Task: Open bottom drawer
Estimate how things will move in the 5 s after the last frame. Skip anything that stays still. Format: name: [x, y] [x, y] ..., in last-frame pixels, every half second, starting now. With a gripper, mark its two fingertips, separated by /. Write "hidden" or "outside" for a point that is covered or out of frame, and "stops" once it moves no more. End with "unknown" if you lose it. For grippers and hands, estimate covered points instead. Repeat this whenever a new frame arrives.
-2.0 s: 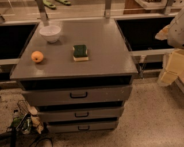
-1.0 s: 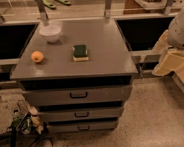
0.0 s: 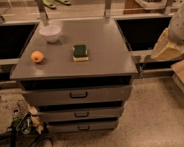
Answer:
robot gripper: [151, 55]/[152, 58] [143, 67]/[143, 70] [137, 80]/[137, 83] [130, 96]/[130, 99] [124, 105]/[124, 107] [122, 109]/[122, 111] [117, 119]/[118, 121] [112, 122]/[112, 124] [109, 124]/[109, 126] [108, 125]/[109, 127] [106, 128]/[106, 130]

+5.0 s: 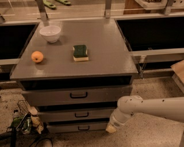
robot gripper: [106, 128]/[106, 130] [103, 130]/[104, 132] [102, 131]/[103, 132] [102, 133]/[103, 136] [102, 133]/[102, 138] [102, 132]/[102, 141] [102, 131]/[101, 143] [103, 129]/[101, 146] stops

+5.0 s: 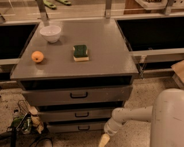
robot gripper: [102, 129]/[100, 146] [102, 130]/[99, 146] [102, 131]/[99, 146] [102, 133]/[99, 146] [101, 133]/[99, 146] [100, 132]/[97, 146] [98, 130]/[96, 146] [98, 130]/[95, 146] [97, 129]/[93, 146] [97, 126]/[91, 146] [97, 125]/[91, 146]

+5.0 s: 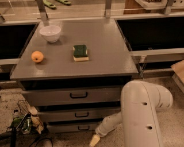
robot gripper: [97, 125]/[91, 146] [98, 123]/[90, 145] [97, 121]/[89, 143] [98, 121]/[89, 143] [98, 121]/[88, 143] [97, 121]/[88, 143] [97, 121]/[87, 143] [96, 120]/[87, 142] [96, 120]/[87, 143] [96, 121]/[87, 144] [96, 121]/[87, 144]

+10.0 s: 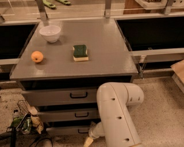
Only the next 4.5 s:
robot gripper: [92, 122]/[85, 146] [92, 126]/[87, 146] [92, 129]/[89, 146] [93, 128]/[89, 146] [93, 126]/[89, 146] [94, 125]/[88, 146] [93, 125]/[88, 146] [92, 125]/[87, 146] stops

